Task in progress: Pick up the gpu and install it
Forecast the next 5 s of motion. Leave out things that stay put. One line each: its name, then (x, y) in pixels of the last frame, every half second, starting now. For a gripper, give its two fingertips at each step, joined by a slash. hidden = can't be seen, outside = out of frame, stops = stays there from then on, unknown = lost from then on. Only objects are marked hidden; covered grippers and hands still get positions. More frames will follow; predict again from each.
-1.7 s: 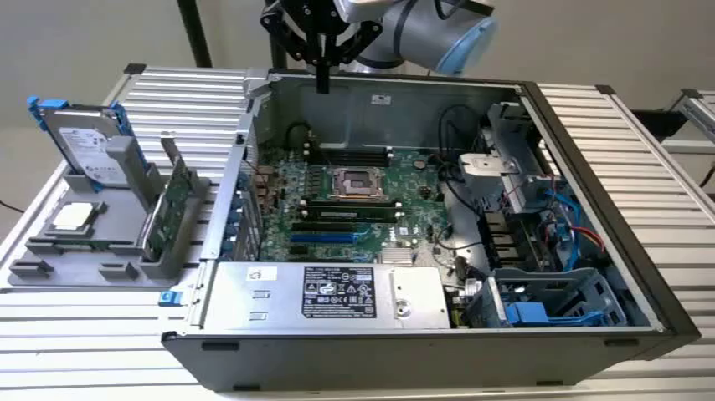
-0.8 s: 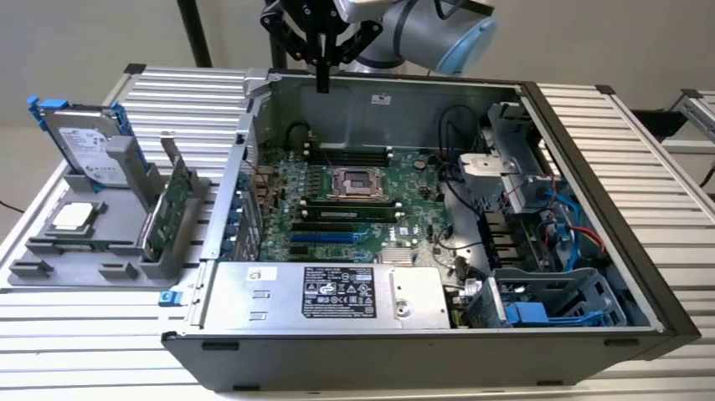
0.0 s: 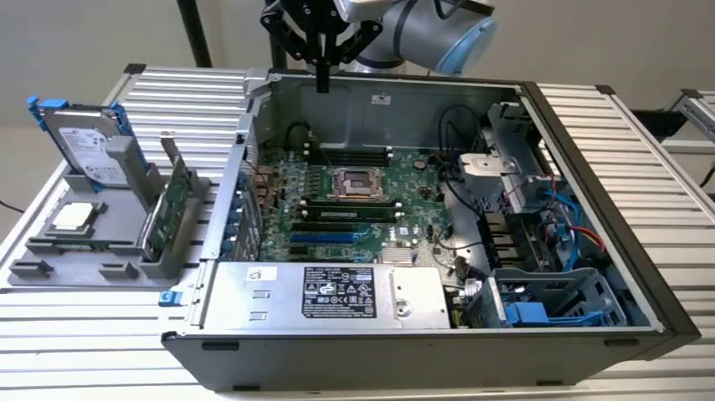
gripper: (322, 90)/(322, 90) (322, 90)/(322, 90) (319, 90)/(319, 90) (314, 90)/(314, 90) (309, 90)/(309, 90) (308, 90)/(308, 90) (307, 90)/(307, 90) (305, 89)/(305, 89) stops

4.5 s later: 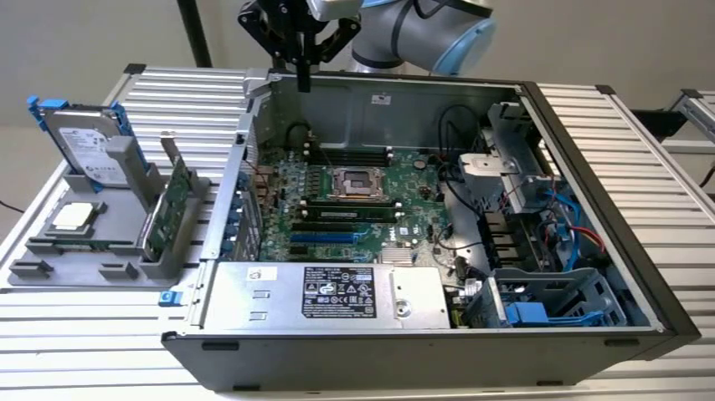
gripper: (303, 89)/(303, 89) (299, 89)/(299, 89) (296, 89)/(296, 89) (292, 89)/(292, 89) (289, 89)/(289, 89) (286, 89)/(286, 89) (283, 89)/(283, 89) (281, 89)/(281, 89) (278, 89)/(278, 89) stops

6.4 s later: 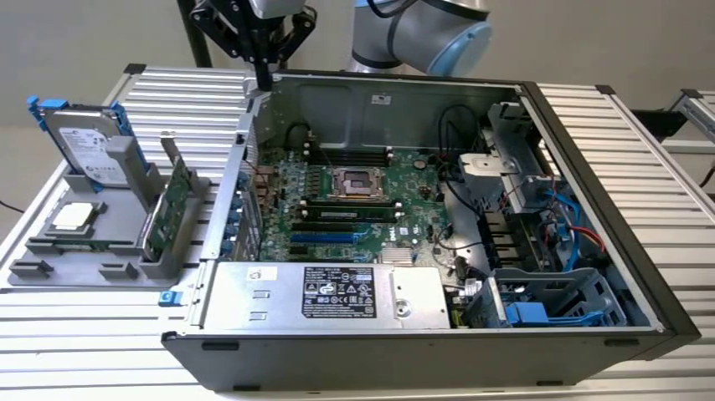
gripper: (265, 88)/(265, 88) (262, 88)/(262, 88) (259, 88)/(259, 88) (256, 88)/(256, 88) (253, 88)/(253, 88) (249, 88)/(249, 88) (245, 88)/(245, 88) (240, 87)/(240, 87) (235, 87)/(235, 87) (232, 87)/(232, 87) (228, 88)/(228, 88)

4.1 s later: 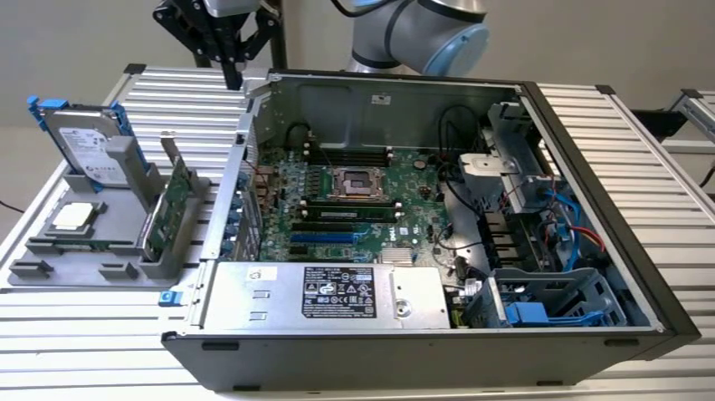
gripper: (234, 87)/(234, 87) (231, 88)/(231, 88) (227, 88)/(227, 88) (223, 88)/(223, 88) (219, 88)/(219, 88) (214, 88)/(214, 88) (207, 88)/(207, 88) (200, 88)/(200, 88) (192, 87)/(192, 87) (184, 87)/(184, 87) (173, 87)/(173, 87)

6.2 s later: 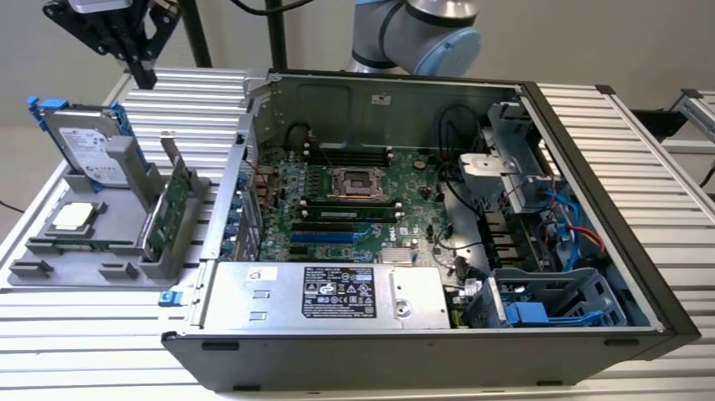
gripper: (147, 86)/(147, 86) (137, 86)/(137, 86) (128, 85)/(128, 85) (128, 85)/(128, 85) (127, 85)/(127, 85) (127, 86)/(127, 86) (125, 89)/(125, 89) (122, 93)/(122, 93) (119, 98)/(119, 98) (116, 103)/(116, 103) (113, 109)/(113, 109)

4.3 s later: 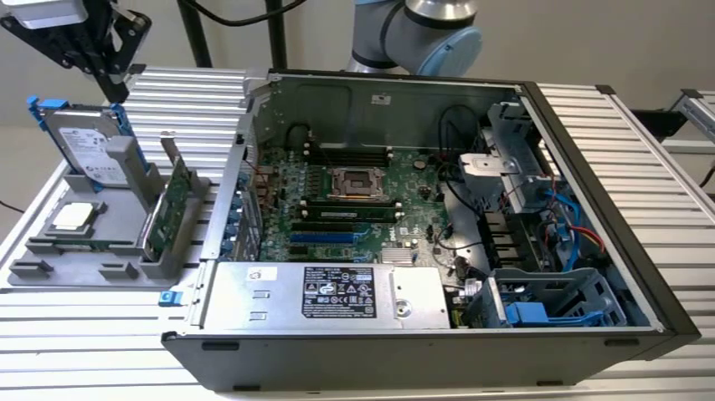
gripper: (118, 101)/(118, 101) (114, 107)/(114, 107) (111, 113)/(111, 113) (107, 120)/(107, 120) (104, 125)/(104, 125) (102, 129)/(102, 129) (100, 131)/(100, 131) stops

